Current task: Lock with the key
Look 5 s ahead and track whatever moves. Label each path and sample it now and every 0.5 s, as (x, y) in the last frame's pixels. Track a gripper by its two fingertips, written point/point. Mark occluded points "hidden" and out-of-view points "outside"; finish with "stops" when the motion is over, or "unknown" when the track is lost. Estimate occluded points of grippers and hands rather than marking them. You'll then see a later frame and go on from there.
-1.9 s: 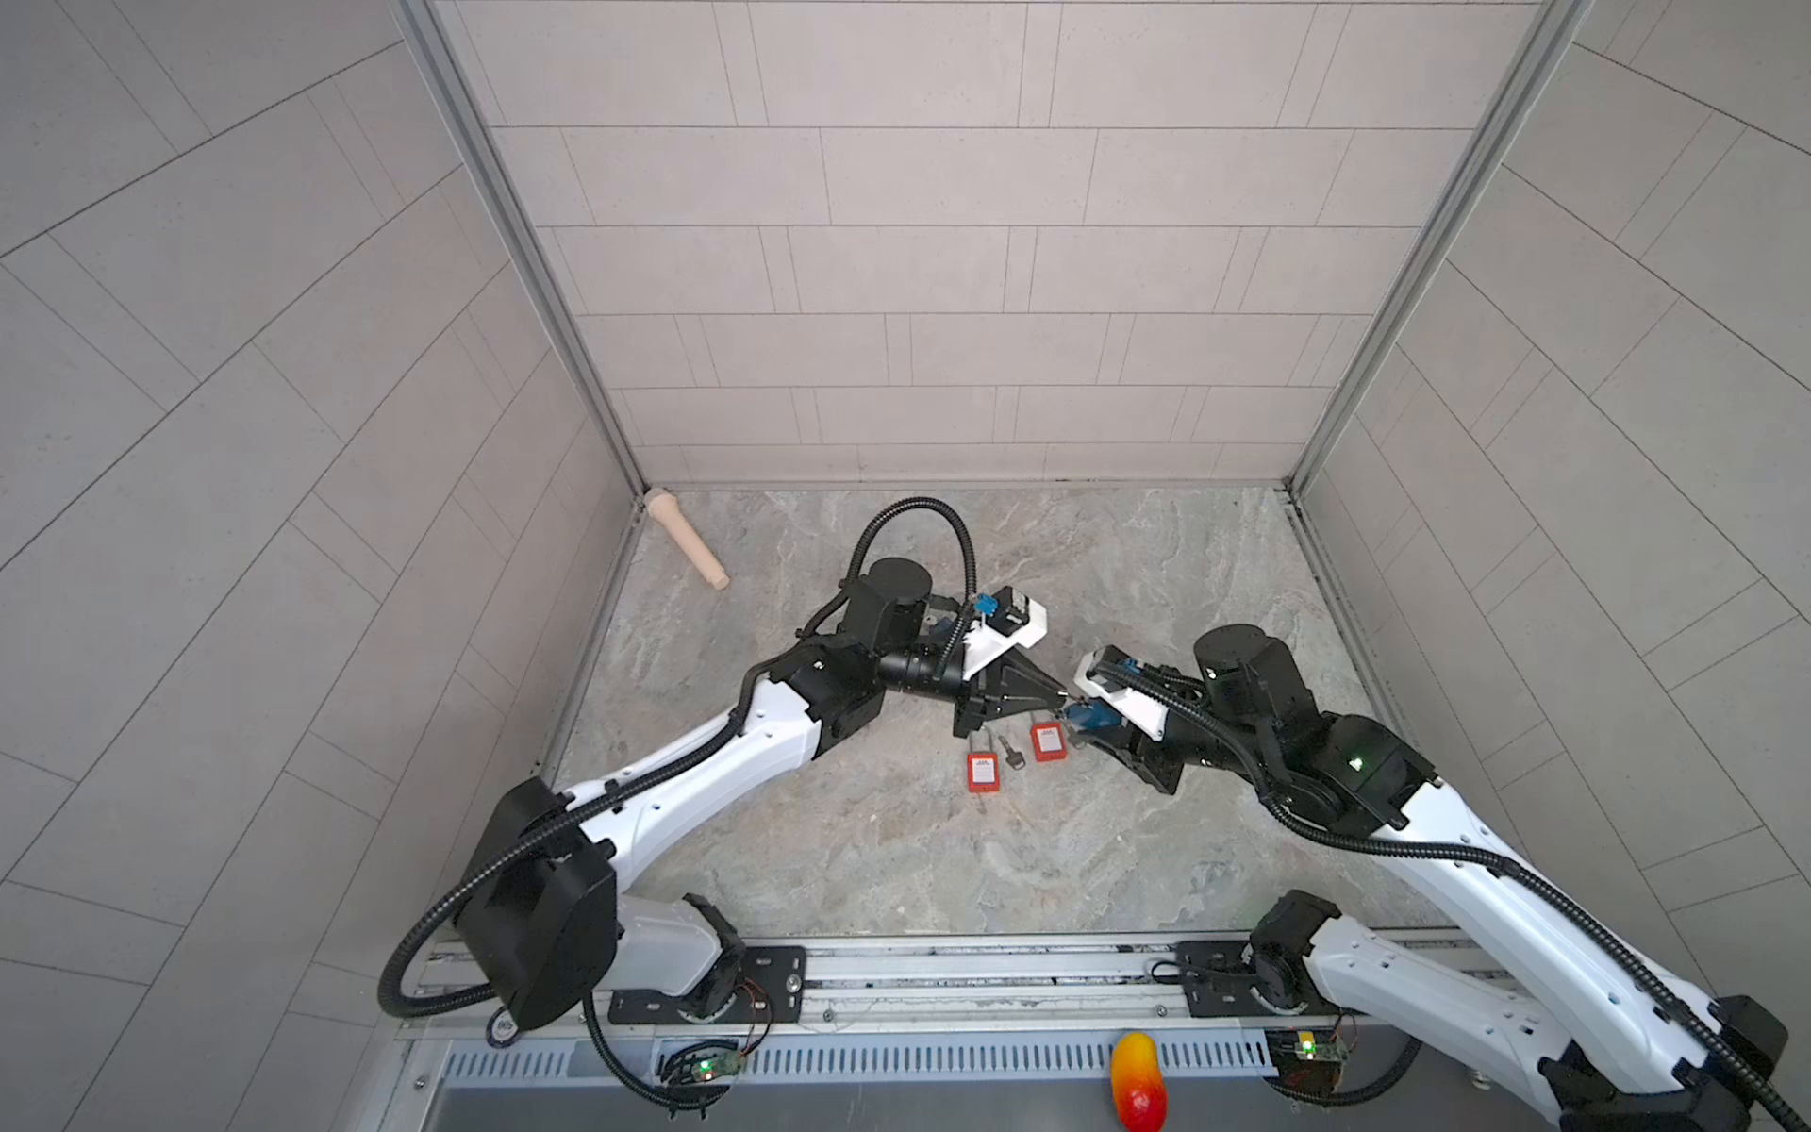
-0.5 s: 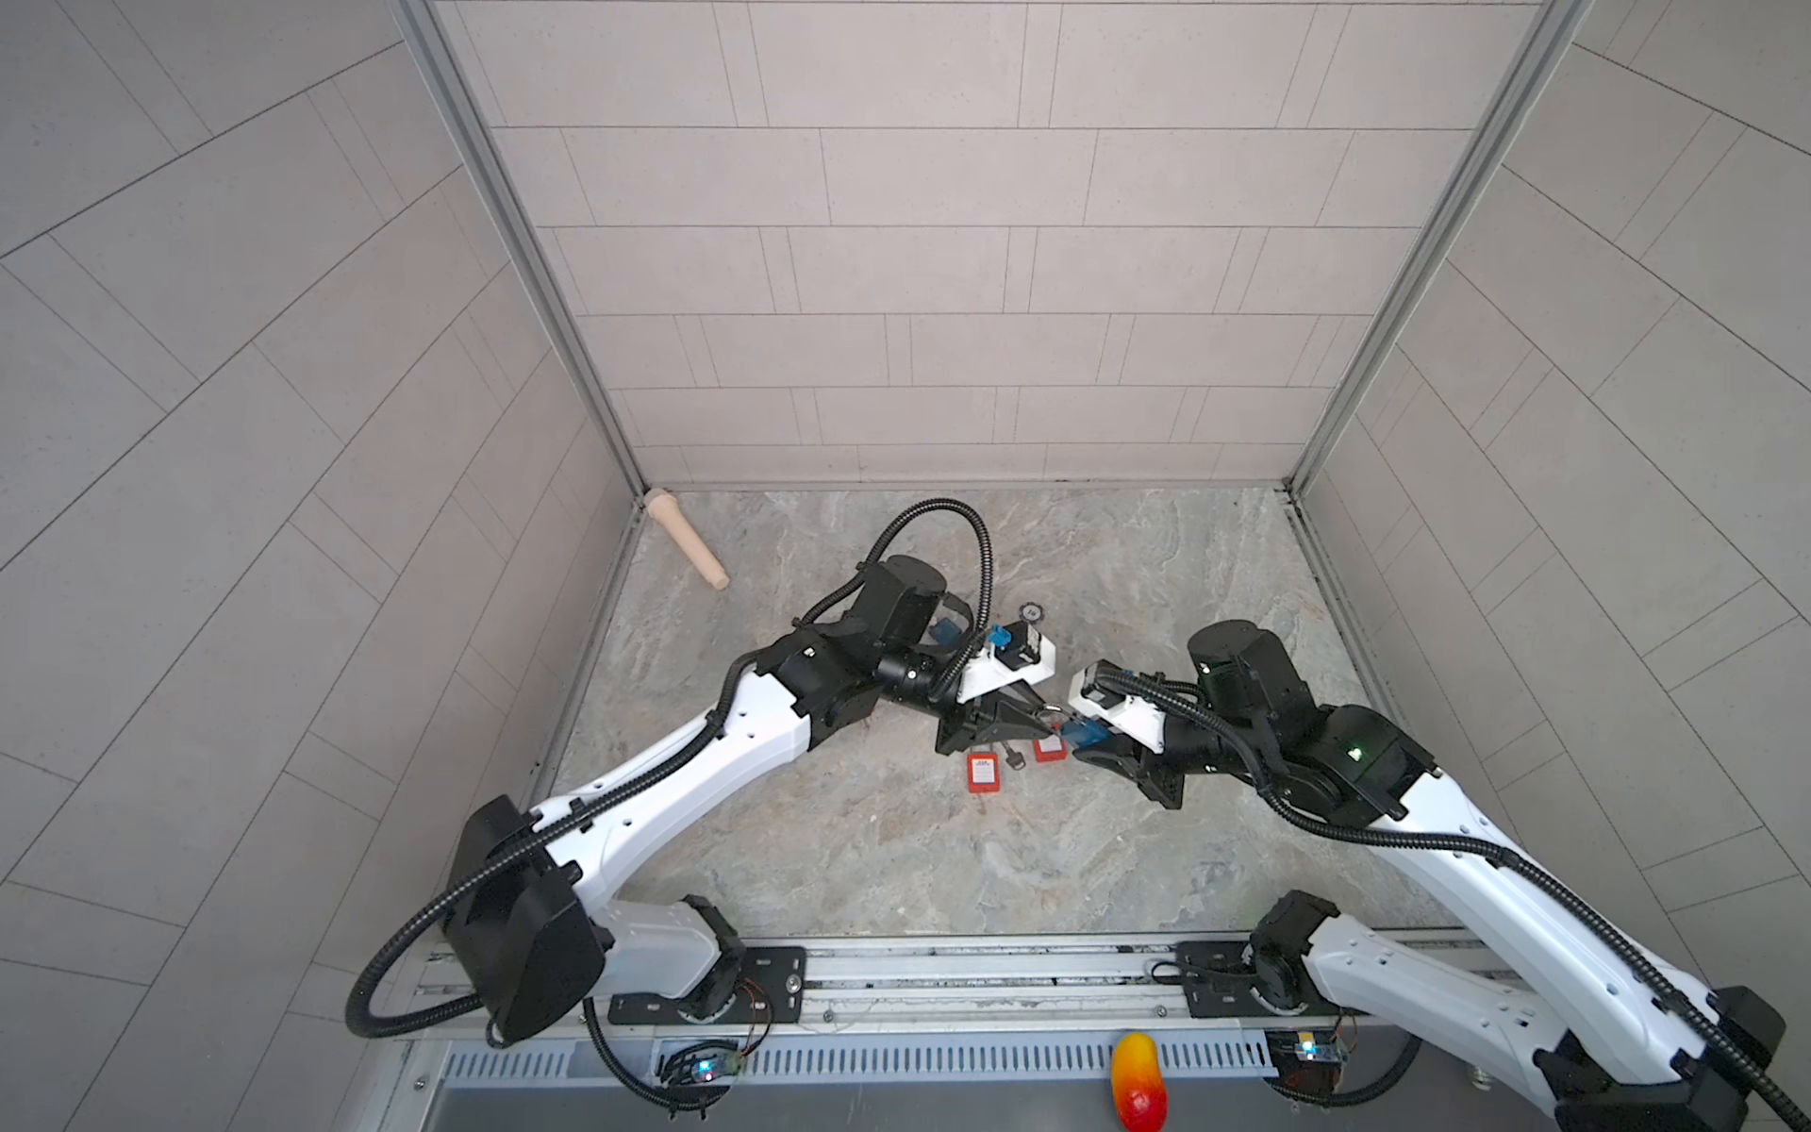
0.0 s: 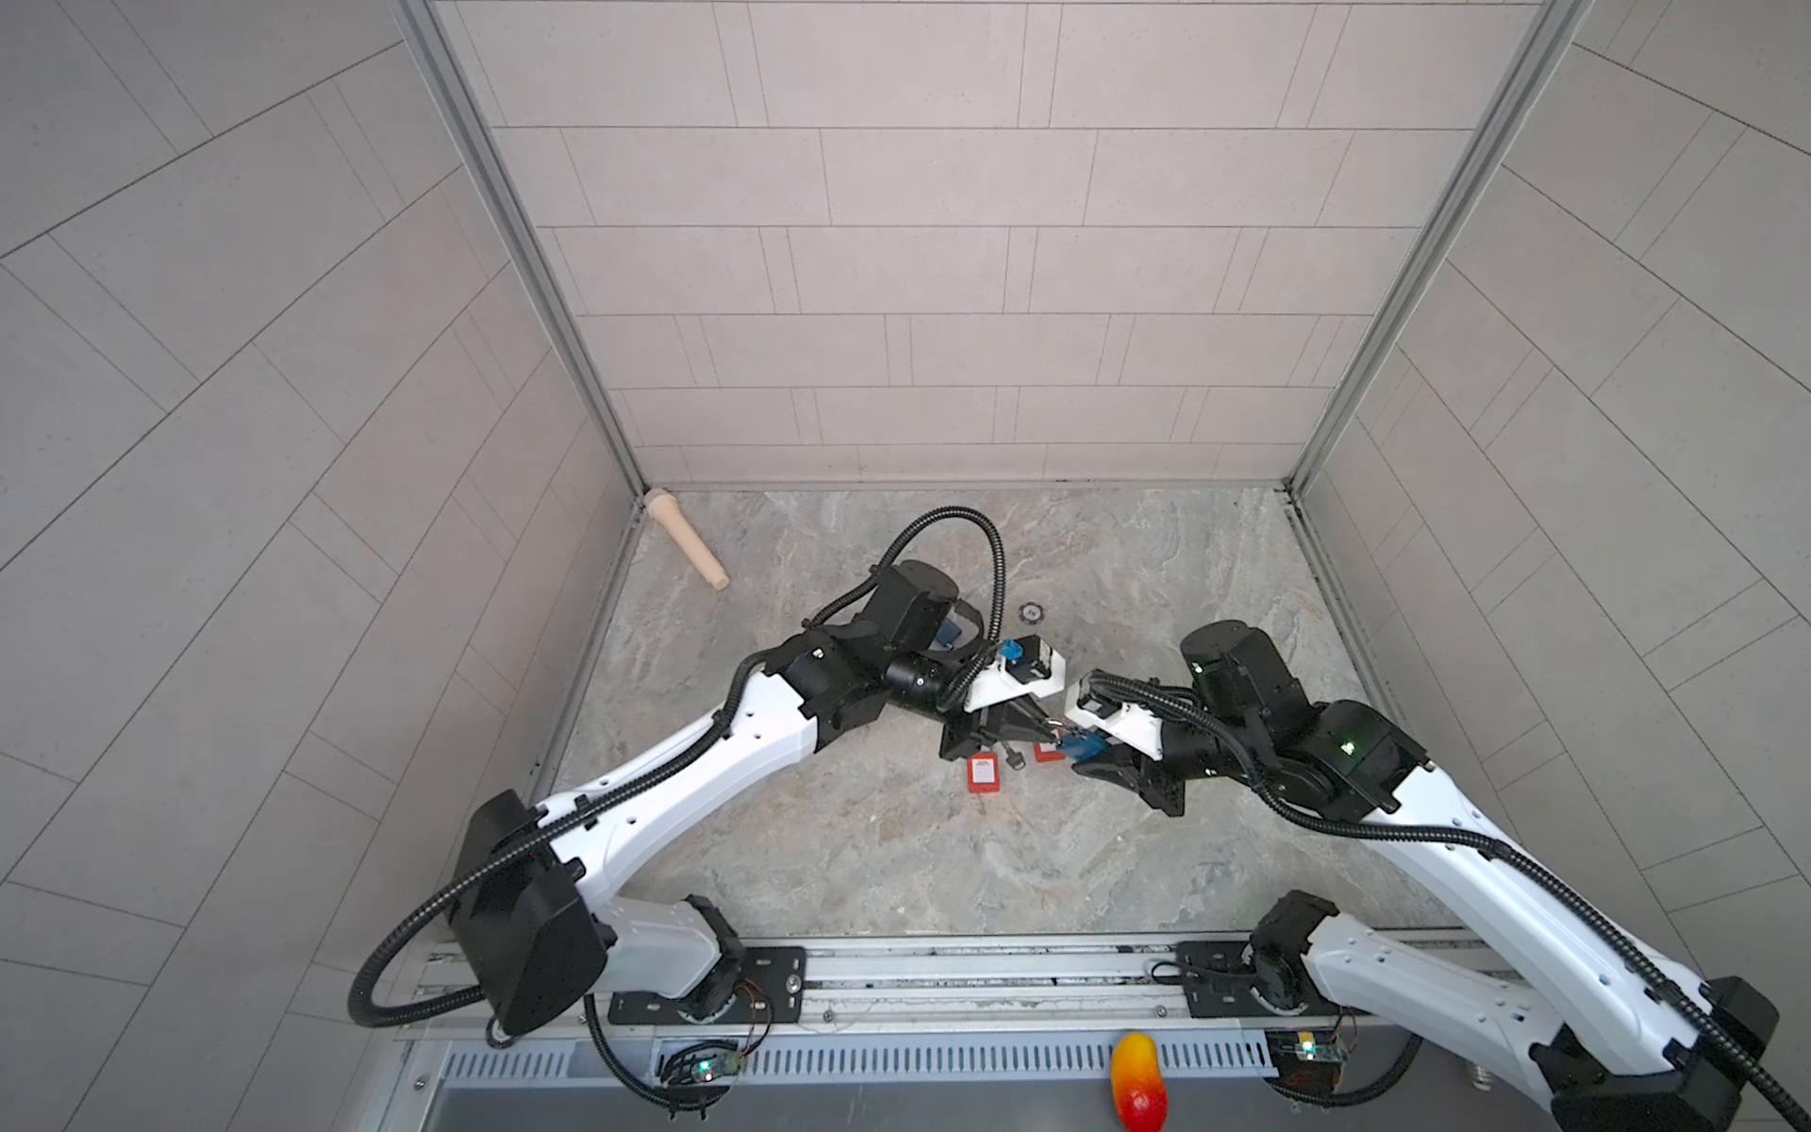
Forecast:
large blue padlock: (1078, 744) (1075, 744) (1074, 729) (1066, 723) (1061, 719) (1058, 719) (1055, 719) (1055, 721) (1055, 726) (1061, 716) (1069, 709)
left gripper: (1058, 727)/(1053, 739) (1058, 730)/(1053, 741) (1058, 715)/(1055, 723) (1054, 710)/(1052, 718) (1049, 707)/(1046, 716) (1040, 707)/(1041, 731) (1029, 699)/(1033, 731) (1029, 696)/(1032, 722) (1036, 700)/(1035, 718) (1044, 695)/(1041, 705) (1049, 689)/(1046, 698)

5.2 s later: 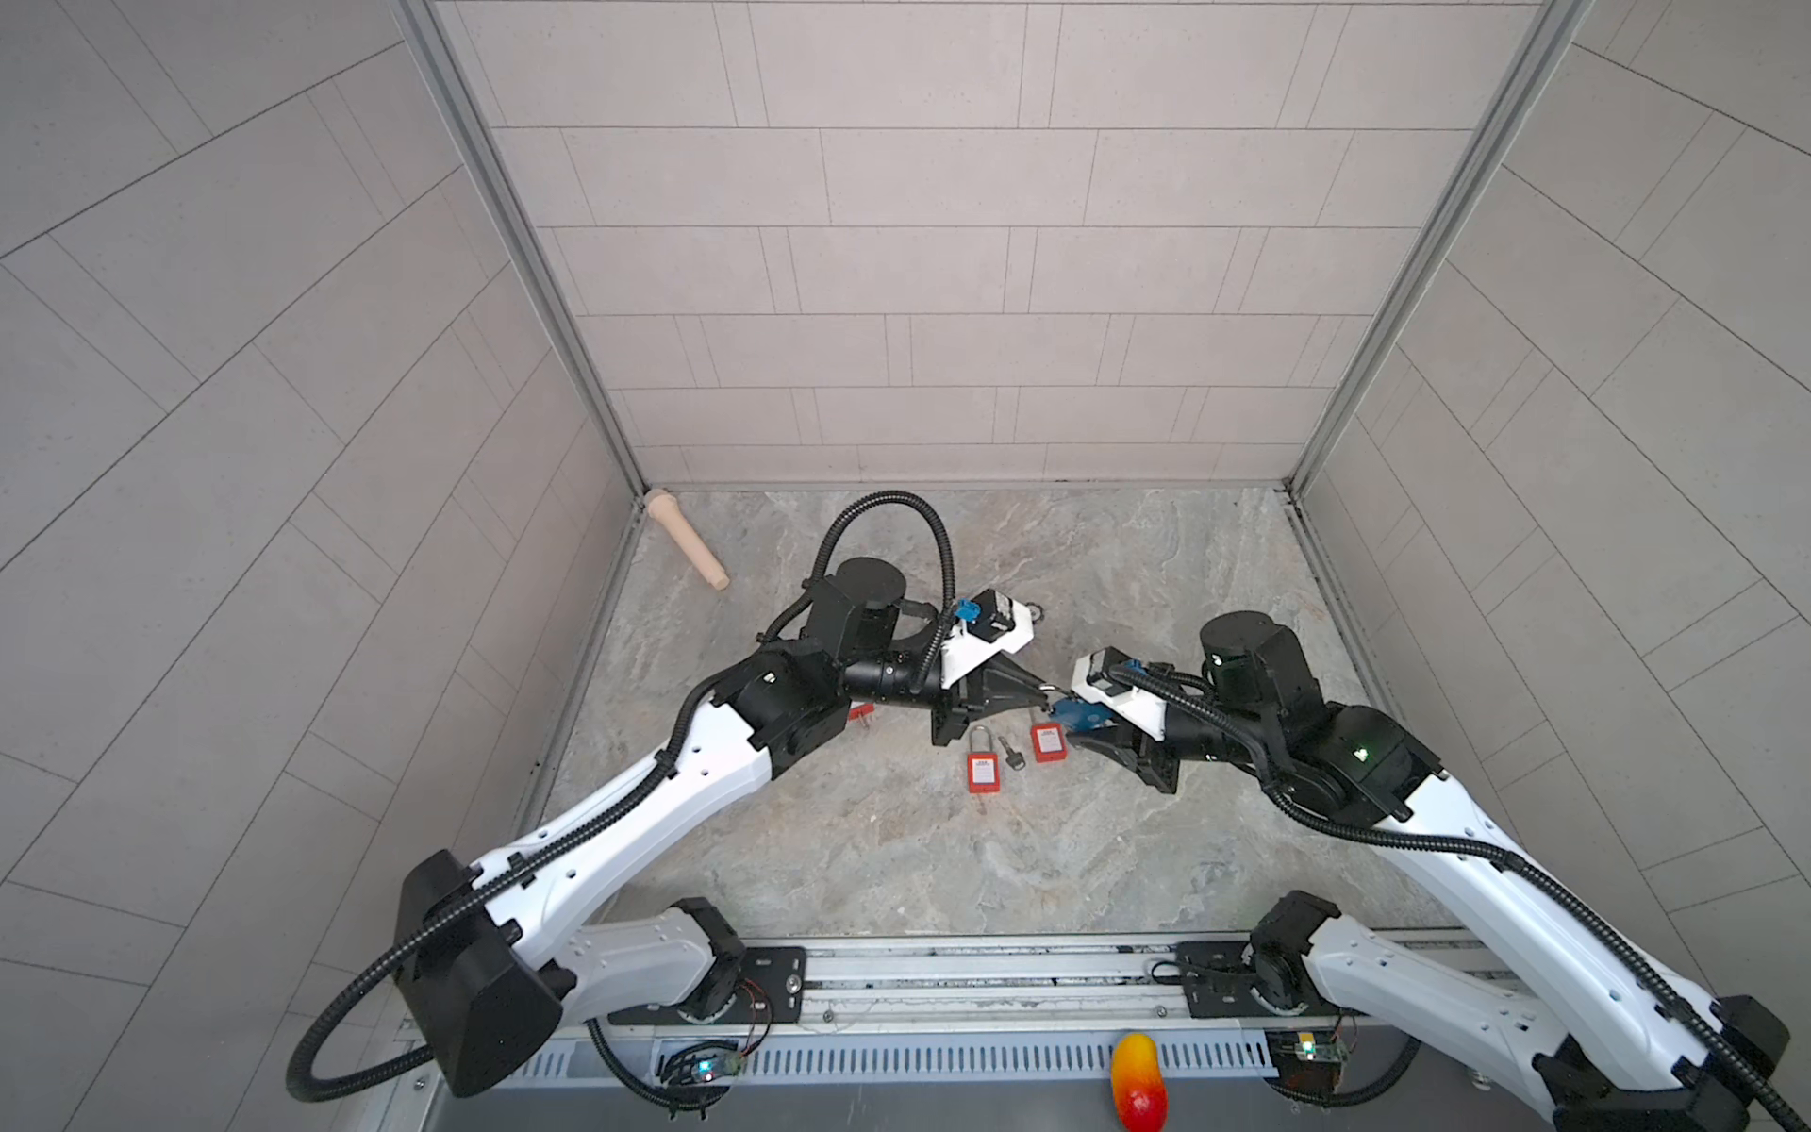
large blue padlock: (1072, 710) (1070, 710) (1069, 710) (1068, 709) (1067, 707) (1072, 704) (1081, 699) (1085, 665) (1099, 651) stops
left gripper: (1050, 691)/(1047, 699) (1050, 691)/(1047, 699) (1053, 690)/(1050, 698) (1057, 689)/(1054, 697) (1061, 688)/(1058, 696) (1064, 684)/(1061, 692) (1067, 679)/(1064, 688) (1063, 649)/(1062, 658) (1069, 634)/(1066, 643) stops
right gripper: (1070, 733)/(1078, 710) (1067, 735)/(1076, 710) (1065, 734)/(1075, 709) (1063, 732)/(1074, 707) (1061, 730)/(1072, 705) (1067, 726)/(1077, 702) (1075, 722)/(1084, 699) (1088, 722)/(1116, 676) (1087, 688)/(1129, 650) (1083, 681)/(1123, 644) (1084, 678)/(1112, 649)

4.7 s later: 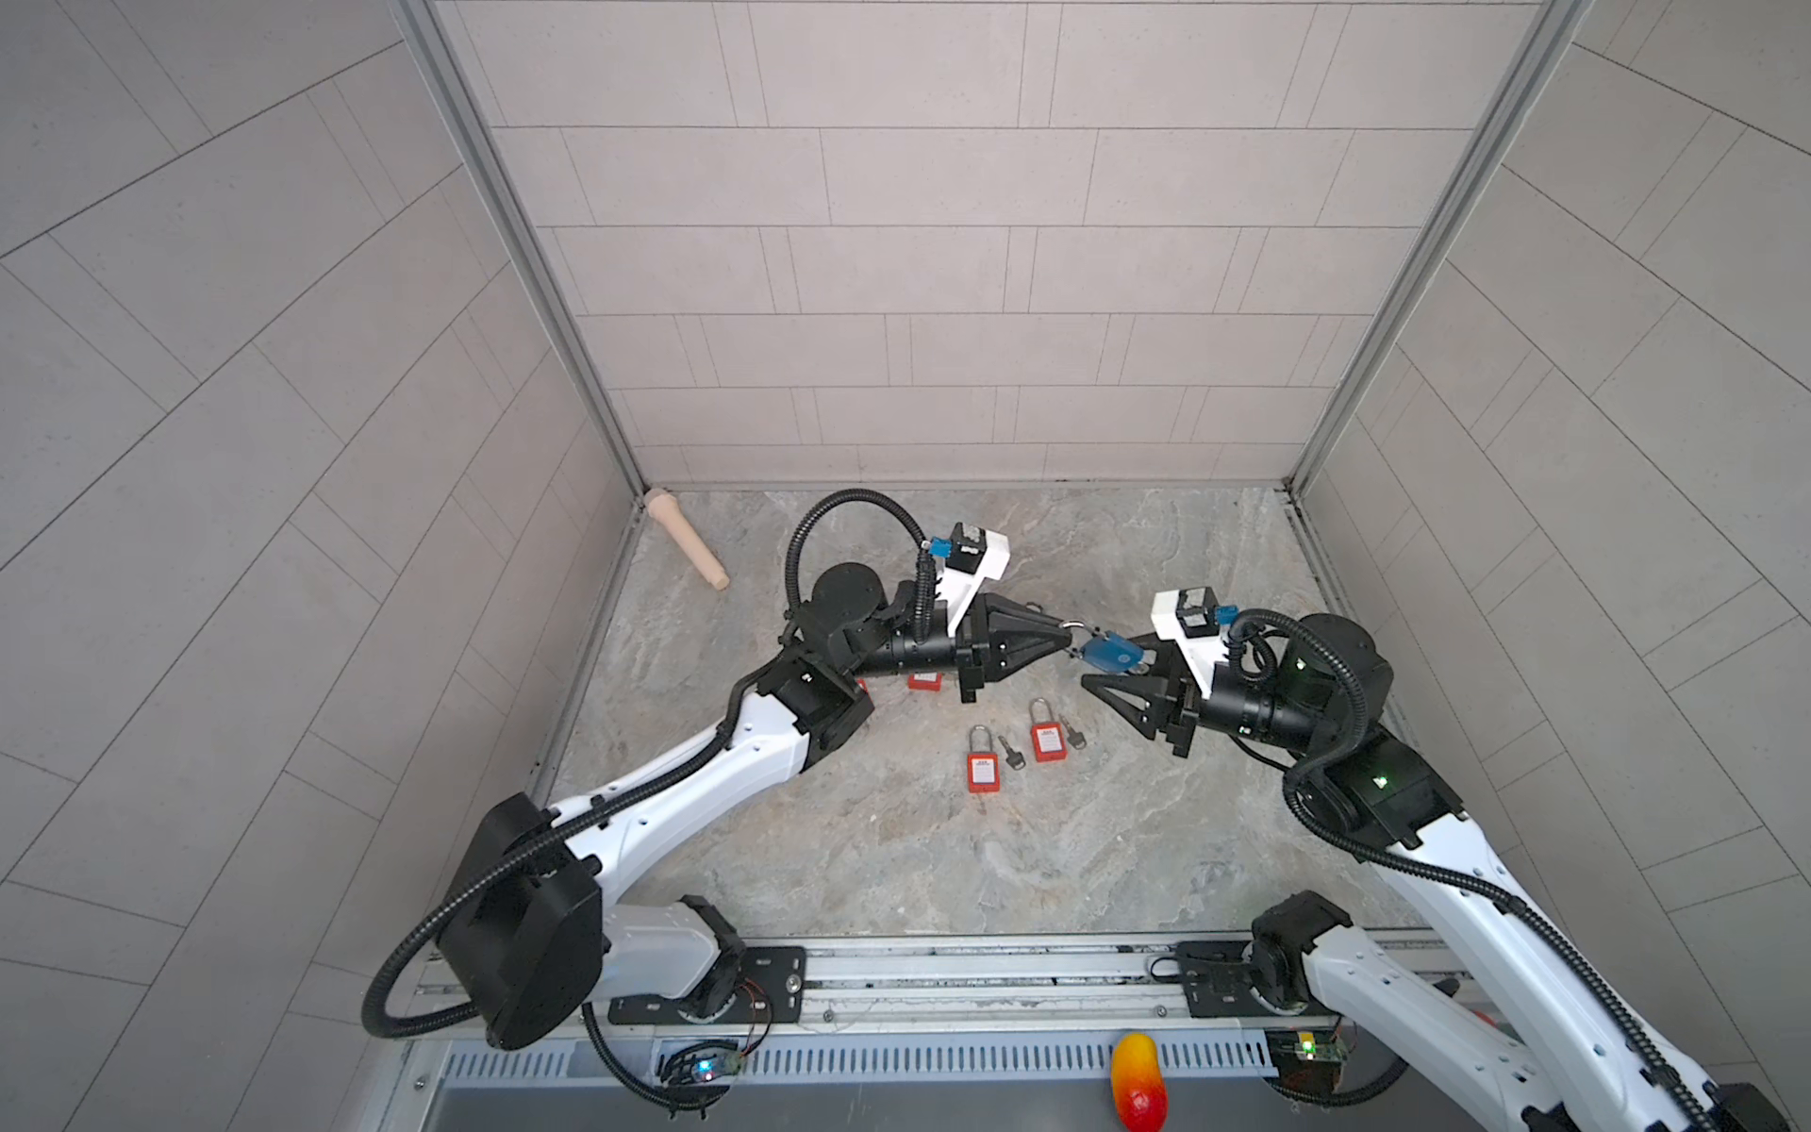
large blue padlock: (1106, 648) (1106, 659) (1101, 667) (1097, 684) (1094, 695) (1101, 687) stops
left gripper: (1072, 631)/(1072, 640) (1075, 637)/(1072, 645) (1056, 627)/(1062, 663) (1055, 651)/(1061, 697) (1065, 675)/(1068, 703) (1078, 675)/(1076, 687) (1078, 661)/(1076, 672) (1075, 664)/(1075, 675) (1065, 659)/(1068, 683) stops
right gripper: (1081, 679)/(1121, 642) (1087, 676)/(1106, 654) (1091, 687)/(1105, 664) (1088, 705)/(1102, 681) (1085, 717)/(1099, 692) (1096, 718)/(1120, 679) (1097, 704)/(1130, 658) (1091, 698)/(1115, 661) (1089, 699)/(1104, 672) stops

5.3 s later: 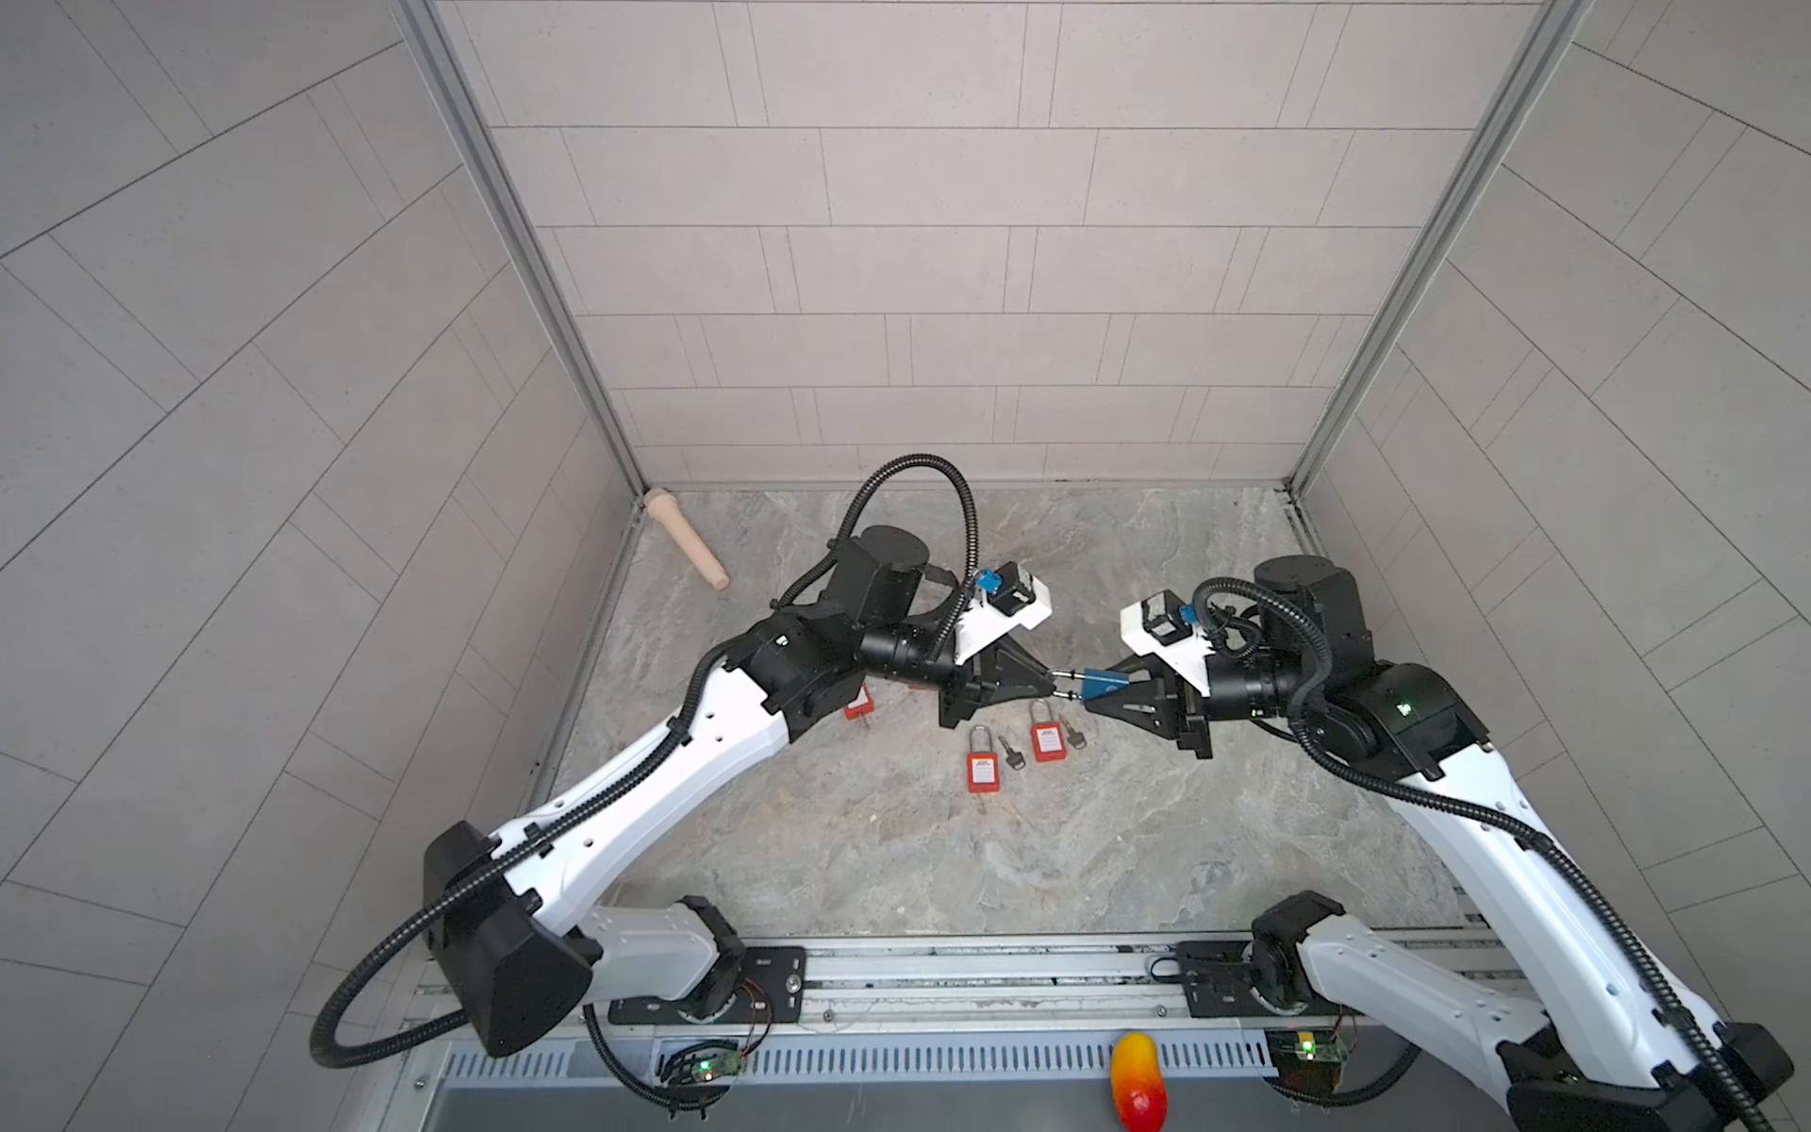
large blue padlock: (1095, 682) (1081, 676) (1078, 663) (1076, 671) (1075, 685) (1073, 689) (1070, 693) (1072, 698) (1028, 675) (976, 742) (924, 788)
left gripper: (1055, 676)/(1055, 688) (1047, 674)/(1047, 682) (1052, 663)/(1052, 671) (1048, 669)/(1048, 677) (1041, 679)/(1041, 688) (1039, 685)/(1039, 694) (1038, 688)/(1038, 696) (1038, 693)/(1038, 701) (999, 671)/(999, 680) (954, 730)/(952, 738) (913, 771)/(906, 778)
right gripper: (1084, 702)/(1098, 676) (1070, 696)/(1084, 671) (1068, 684)/(1082, 658) (1092, 709)/(1103, 673) (1106, 716)/(1118, 676) (1104, 706)/(1110, 686) (1104, 702)/(1106, 693) (1104, 707)/(1106, 698) (1116, 705)/(1119, 697) (1090, 714)/(1093, 705) (1084, 743)/(1089, 735)

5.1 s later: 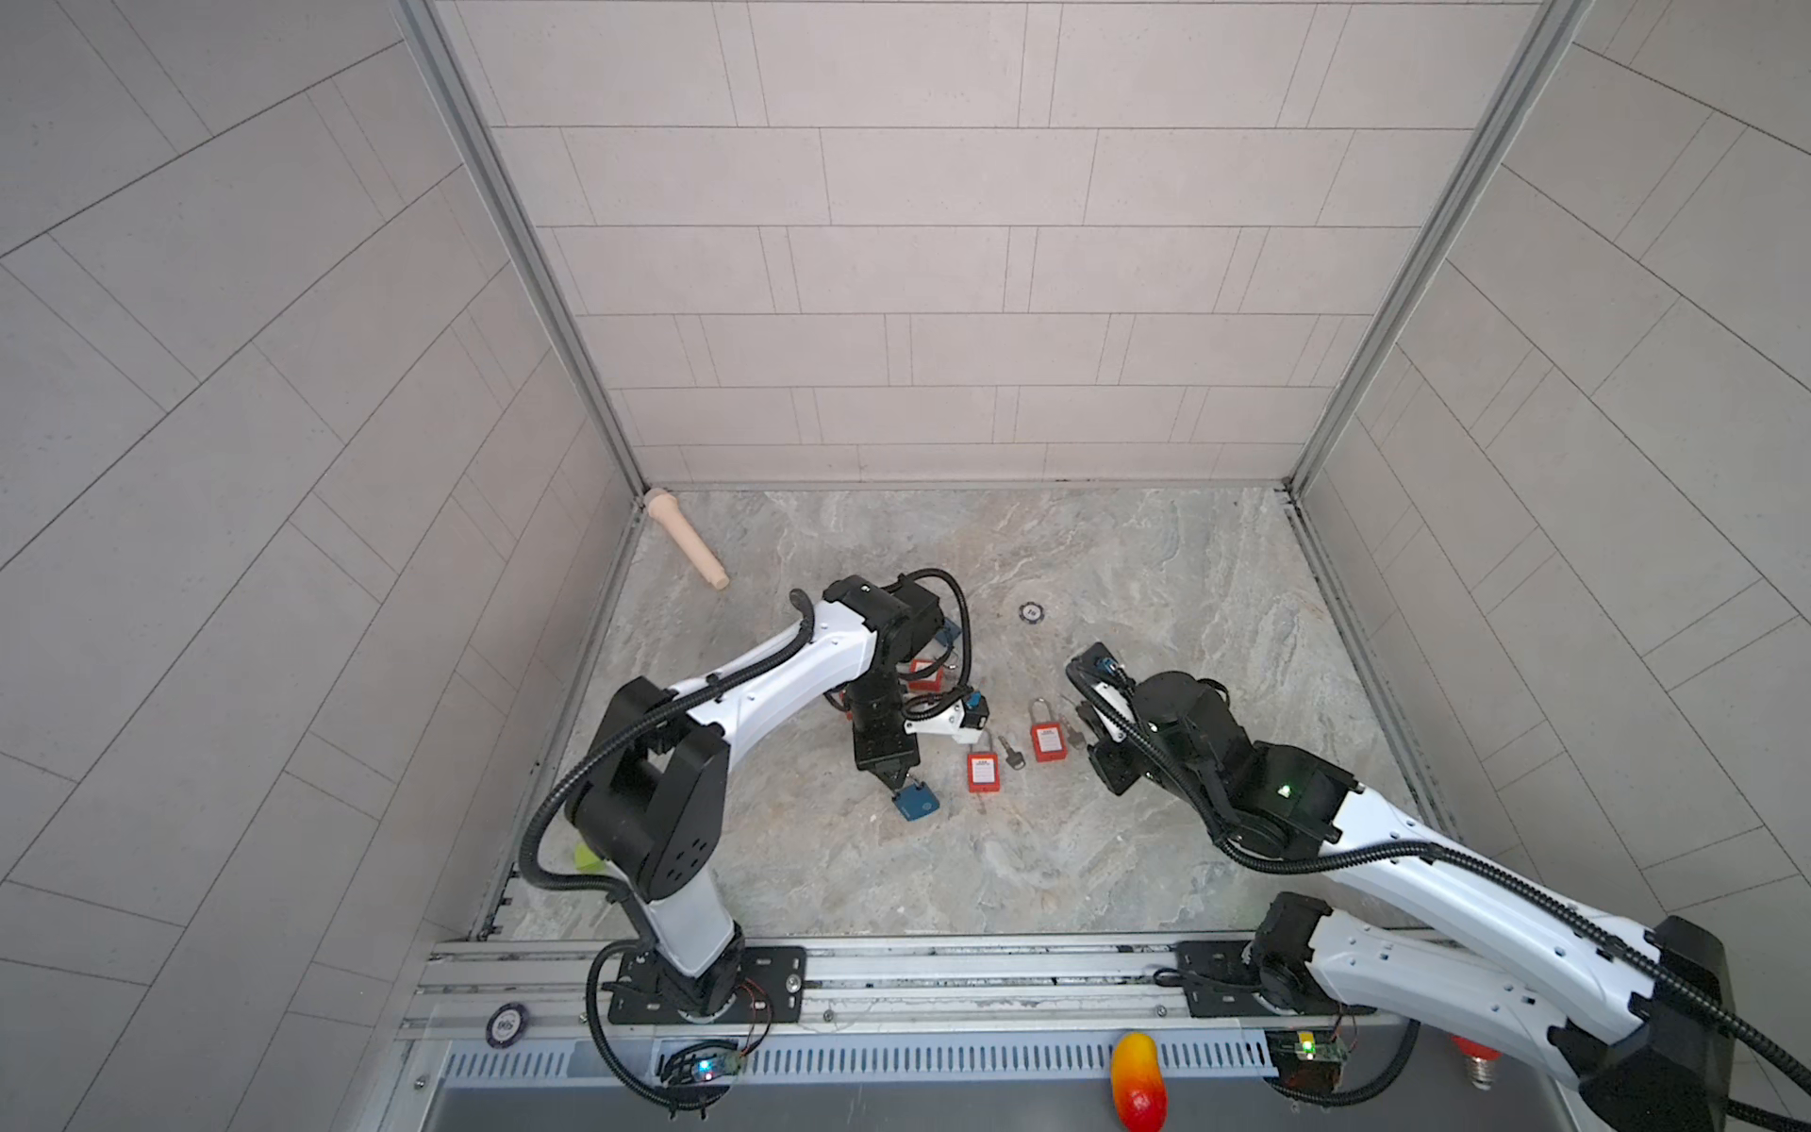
small blue padlock: (945, 631) hidden hidden (945, 631) (945, 631) (945, 631) (945, 631) hidden (945, 631) (948, 640) (990, 640)
left gripper: (905, 778)/(897, 784) (911, 767)/(903, 770) (928, 750)/(912, 751) (874, 638)/(855, 668) (848, 592)/(836, 636) (841, 596)/(830, 646) (829, 606)/(821, 659) (826, 603)/(818, 657) (843, 611)/(832, 665) (855, 606)/(838, 657) (857, 603)/(840, 657)
right gripper: (1084, 750)/(1089, 741) (1072, 775)/(1078, 767) (1039, 768)/(1045, 760) (1013, 765)/(1018, 756) (949, 776)/(957, 773) (940, 778)/(948, 775) (937, 790)/(954, 781) (956, 688)/(973, 685) (937, 640)/(956, 634) (940, 645)/(954, 640) (982, 645)/(999, 642)

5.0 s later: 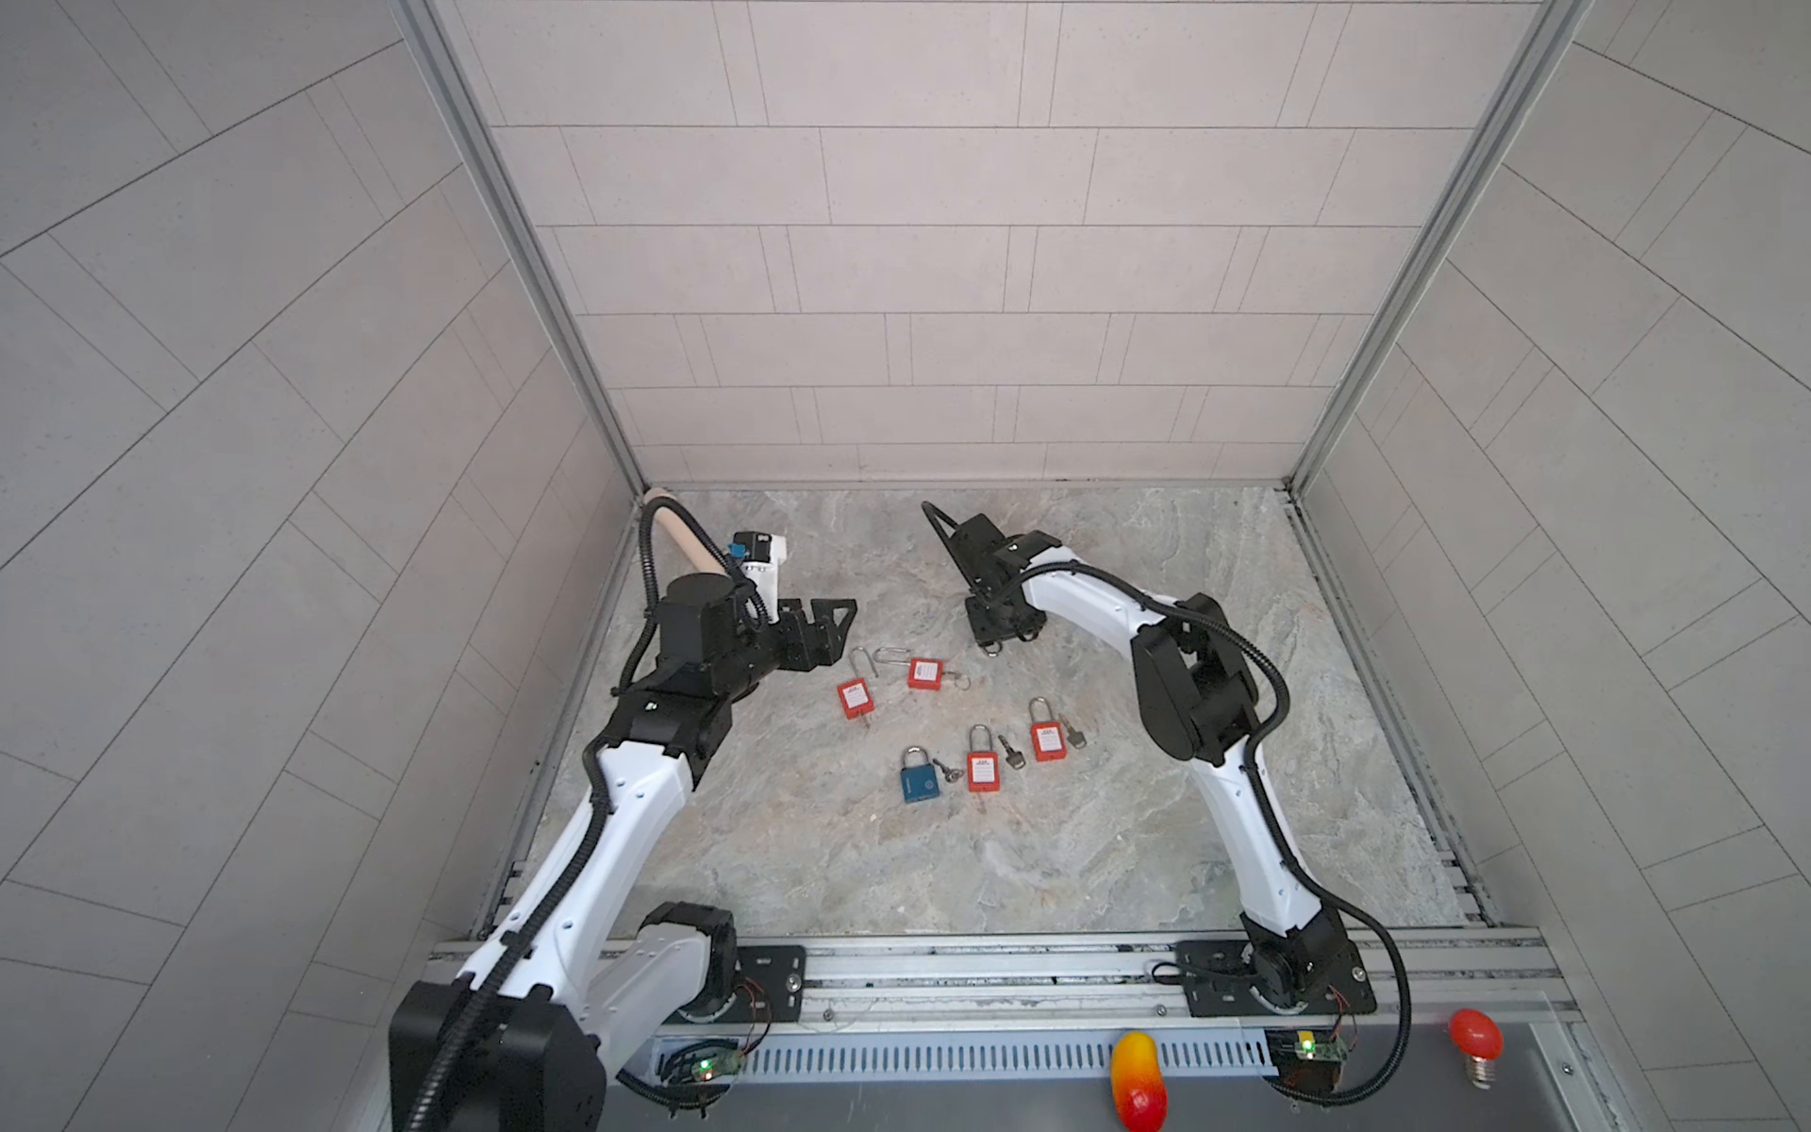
small blue padlock: (990, 640) (1002, 628) (1002, 629) (1001, 636) (999, 642) hidden hidden hidden hidden (1030, 657) (1033, 657)
right gripper: (982, 645)/(999, 642) (965, 603)/(996, 600) (954, 628)/(984, 621) (956, 657)/(981, 648) (1009, 693)/(1032, 682) (1005, 692)/(1029, 682) (1001, 691)/(1026, 682) (998, 684)/(1026, 677) (999, 669)/(1032, 667) (1014, 662)/(1042, 662) (1019, 659)/(1044, 659)

